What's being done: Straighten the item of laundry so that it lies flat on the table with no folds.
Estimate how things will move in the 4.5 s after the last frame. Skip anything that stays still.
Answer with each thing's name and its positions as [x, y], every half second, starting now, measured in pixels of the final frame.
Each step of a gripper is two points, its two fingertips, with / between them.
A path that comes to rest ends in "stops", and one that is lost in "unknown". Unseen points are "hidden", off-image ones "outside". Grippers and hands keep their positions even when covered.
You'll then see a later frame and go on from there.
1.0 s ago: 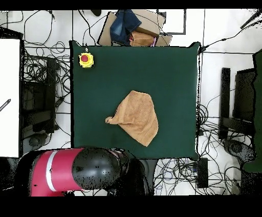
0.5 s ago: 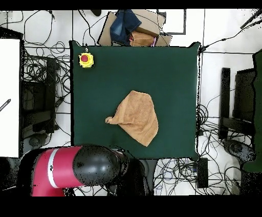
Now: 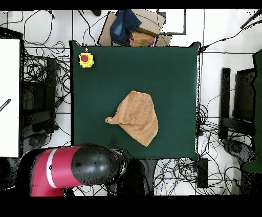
gripper: [108, 166]/[114, 164] [106, 165]/[112, 163] [107, 163]/[114, 161] [108, 160]/[114, 159] [110, 152]/[117, 151] [112, 140]/[118, 139] [111, 125]/[117, 124] [111, 123]/[117, 122] [111, 123]/[117, 122] [109, 121]/[116, 120]

